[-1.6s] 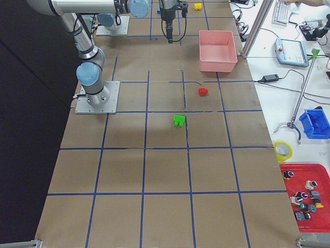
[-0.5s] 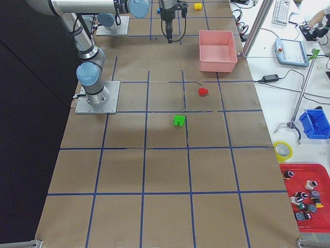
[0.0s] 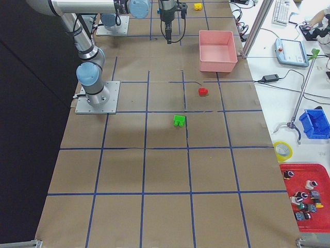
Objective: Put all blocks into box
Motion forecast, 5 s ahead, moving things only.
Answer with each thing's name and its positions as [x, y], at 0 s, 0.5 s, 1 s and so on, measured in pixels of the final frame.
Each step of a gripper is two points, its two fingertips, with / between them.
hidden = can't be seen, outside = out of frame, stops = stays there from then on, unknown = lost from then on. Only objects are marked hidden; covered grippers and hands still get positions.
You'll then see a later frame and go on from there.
robot's left gripper: outside outside outside outside [168, 2]/[164, 6] [169, 9]/[164, 13] [168, 13]/[163, 17] stops
robot's right gripper: [170, 34]/[170, 44] [169, 35]/[169, 45] [170, 36]/[170, 47] [172, 49]/[175, 60] [173, 69]/[176, 81] [176, 88]/[178, 100] [180, 101]/[181, 114] [177, 109]/[178, 122] [179, 113]/[179, 126] stops

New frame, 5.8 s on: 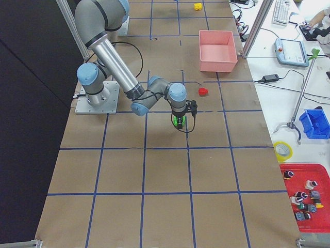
green block: [179, 120] [179, 120] [181, 119] [190, 107] [197, 89] [202, 66] [206, 48] [209, 37] [208, 46] [207, 52] [207, 52]
blue block: hidden hidden [207, 6] [212, 20] [215, 32] [216, 40] [216, 45] stops
robot's left gripper: outside/[176, 3] outside [208, 5]/[209, 8] [215, 20]/[218, 23] [218, 32]/[221, 36] [218, 32]/[222, 37] [216, 16]/[220, 21] [214, 3]/[216, 8] outside outside outside
robot's right gripper: [179, 116]/[180, 128] [179, 118]/[179, 127] [182, 118]/[182, 126] [189, 110]/[189, 119] [198, 90]/[201, 98] [204, 68]/[207, 76] [206, 44]/[209, 52] [207, 33]/[209, 41] [211, 30]/[213, 38] [212, 27]/[215, 39] [215, 34]/[219, 45]

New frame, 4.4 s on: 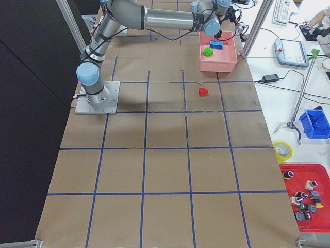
red block: [203, 91] [203, 91] [203, 91] [203, 91] [203, 91] [203, 91] [203, 91] [204, 90] [206, 86] [209, 81] [212, 73]
yellow block: hidden hidden hidden [198, 7] [198, 7] [198, 5] [198, 3] [199, 2] [203, 4] [207, 6] hidden
robot's left gripper: outside outside [197, 3]/[200, 8] [196, 9]/[199, 14] [196, 8]/[199, 13] [198, 9]/[200, 13] [198, 9]/[199, 13] [199, 2]/[201, 5] outside [208, 8]/[212, 11] [209, 25]/[212, 28]
robot's right gripper: [212, 27]/[215, 39] [214, 31]/[218, 42] [212, 44]/[215, 55] [206, 65]/[207, 76] [201, 77]/[201, 87] [199, 84]/[199, 95] [201, 87]/[201, 97] [201, 89]/[201, 97] [203, 90]/[203, 94] [206, 82]/[206, 86] [208, 68]/[208, 72]

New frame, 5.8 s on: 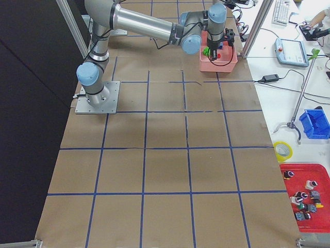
red block: [217, 56] [216, 44] [216, 37] [217, 37] [216, 46] [215, 55] [214, 60] stops
robot's left gripper: [218, 31]/[223, 36] [215, 16]/[220, 21] outside outside outside stops
robot's right gripper: [213, 53]/[214, 58] [213, 44]/[213, 49] [213, 38]/[213, 42] [213, 34]/[214, 42] [207, 30]/[208, 42] [191, 30]/[194, 41] [181, 33]/[184, 42] [171, 33]/[173, 42] [170, 31]/[172, 41] stops

